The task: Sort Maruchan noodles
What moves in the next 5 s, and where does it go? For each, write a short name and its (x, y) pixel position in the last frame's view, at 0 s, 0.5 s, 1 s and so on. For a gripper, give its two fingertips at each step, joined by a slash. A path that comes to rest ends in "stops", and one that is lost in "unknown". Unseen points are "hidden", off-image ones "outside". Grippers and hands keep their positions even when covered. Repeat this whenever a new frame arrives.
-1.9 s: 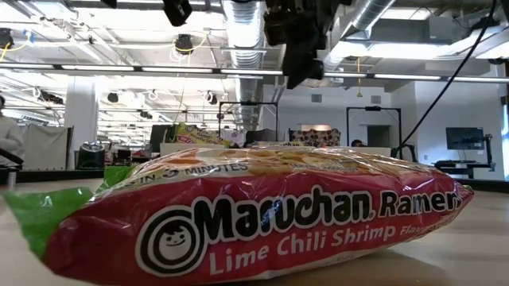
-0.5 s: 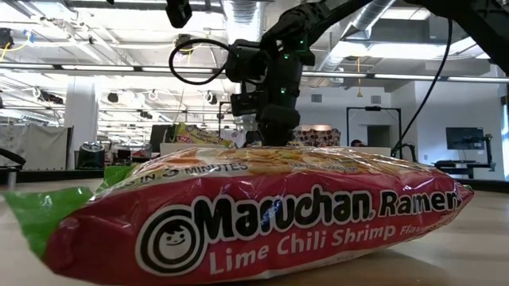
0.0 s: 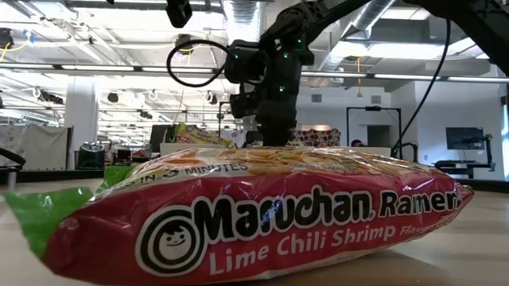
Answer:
orange ramen packet: hidden (272, 143) (298, 130) (325, 117) (348, 110) (354, 143) (354, 149) stops
robot's left gripper: outside outside outside outside outside outside (217, 7)/outside (215, 16)/outside (215, 19)/outside (214, 21)/(218, 1) (210, 33)/(215, 13)
robot's right gripper: (268, 174)/(268, 174) (272, 141)/(272, 141) (297, 117)/(297, 117) (311, 102)/(311, 102) (346, 103)/(346, 103) (353, 135)/(353, 135) (354, 144)/(355, 142) (349, 132)/(354, 131) (344, 154)/(349, 154) (350, 156)/(354, 157) (343, 109)/(347, 113)

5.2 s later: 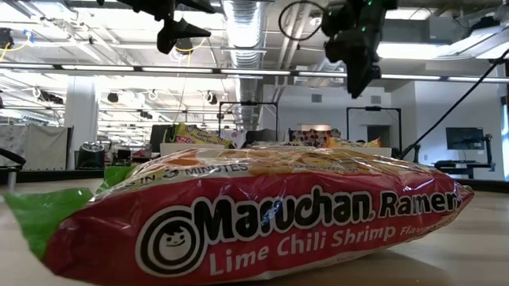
light blue ramen packet: hidden hidden hidden hidden hidden hidden hidden hidden hidden (482, 91) (370, 83)
robot's left gripper: (210, 33)/(214, 13) (211, 27)/(212, 5) (210, 20)/outside (202, 22)/outside (199, 6)/outside outside (202, 1)/outside (202, 4)/outside (203, 7)/outside (206, 15)/outside (207, 29)/(210, 6)
robot's right gripper: (349, 94)/(353, 99) (380, 53)/(384, 68) outside/(462, 30) outside outside outside outside outside outside outside (389, 73)/(389, 73)

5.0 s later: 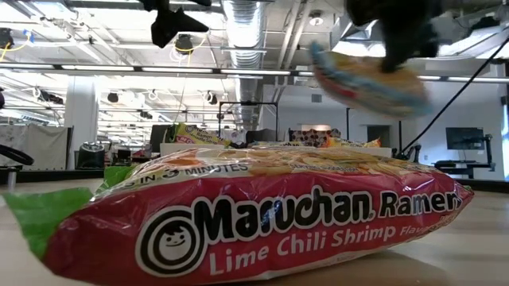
light blue ramen packet: (370, 83) (298, 90) (295, 95) (292, 101) (288, 122) (285, 139) (283, 145) stops
robot's left gripper: (207, 29)/(210, 6) (205, 41)/(211, 23) (202, 49)/(209, 33) (200, 51)/(208, 37) (199, 53)/(208, 38) (199, 53)/(208, 38) (197, 57)/(205, 42) (191, 63)/(200, 48) (160, 75)/(171, 56) (88, 51)/(90, 16) outside
robot's right gripper: (389, 73)/(389, 73) (311, 82)/(311, 82) (305, 70)/(305, 70) (298, 79)/(298, 79) (291, 111)/(291, 111) (289, 131)/(289, 131) (282, 136)/(281, 133) (279, 113)/(279, 109) (289, 73)/(291, 70) (309, 49)/(312, 48) (305, 21)/(310, 24)

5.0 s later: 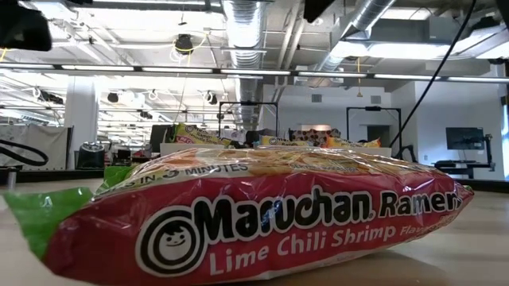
orange ramen packet: hidden hidden hidden hidden hidden (95, 105) (138, 96) (208, 80) (241, 45) (246, 39) (242, 40)
robot's left gripper: outside outside outside outside outside (44, 104)/(42, 103) (160, 71)/(160, 70) (203, 68)/(203, 67) (236, 36)/(237, 35) stops
robot's right gripper: (305, 21)/(310, 24) outside/(309, 2) outside outside outside outside (308, 1)/(311, 8) outside/(291, 6) outside/(278, 4) outside/(265, 10) (250, 8)/(254, 23)

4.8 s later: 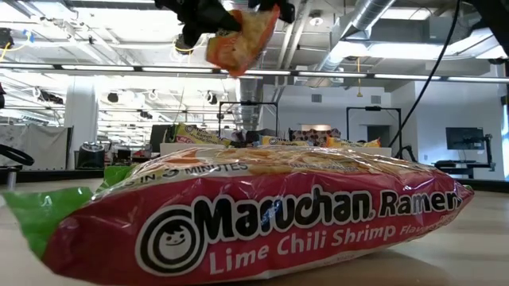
orange ramen packet: (243, 40) (241, 41) (256, 44) (271, 47) (286, 51) (318, 51) (340, 61) (347, 87) (348, 103) (349, 119) (350, 128)
robot's left gripper: (239, 31)/(239, 30) (240, 27)/(240, 27) (242, 19)/(242, 14) (241, 18)/(242, 6) (244, 20)/(246, 10) (241, 28)/(243, 19) (236, 36)/(240, 28) (232, 41)/(236, 34) (230, 44)/(234, 37) (230, 45)/(234, 38) (229, 48)/(233, 41)
robot's right gripper: (250, 5)/(254, 22) (251, 16)/(254, 22) (256, 18)/(256, 18) (270, 25)/(270, 25) (295, 26)/(295, 26) (324, 25)/(324, 25) (343, 38)/(344, 38) (352, 75)/(352, 75) (352, 105)/(352, 106) (351, 94)/(351, 95) (352, 121)/(353, 121)

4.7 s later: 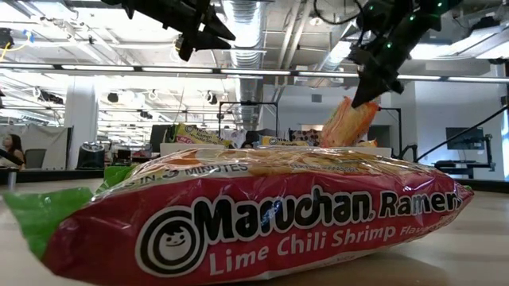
orange ramen packet: (349, 126) (351, 130) (353, 135) (355, 140) (355, 144) (354, 146) (354, 144) stops
robot's left gripper: (230, 46)/(234, 40) (229, 48)/(233, 42) (227, 54)/(231, 48) (227, 54)/(231, 47) (227, 54)/(231, 48) (227, 54)/(231, 48) (227, 54)/(231, 48) (226, 57)/(230, 50) (231, 48)/(233, 38) (220, 0)/outside outside
robot's right gripper: (351, 106)/(351, 106) (359, 133)/(362, 134) (363, 124)/(373, 126) (356, 124)/(366, 128) (359, 150)/(368, 152) (359, 154)/(368, 156) (350, 122)/(359, 126) (348, 103)/(355, 109) (345, 78)/(355, 95) (352, 75)/(368, 95) (345, 127)/(365, 140)

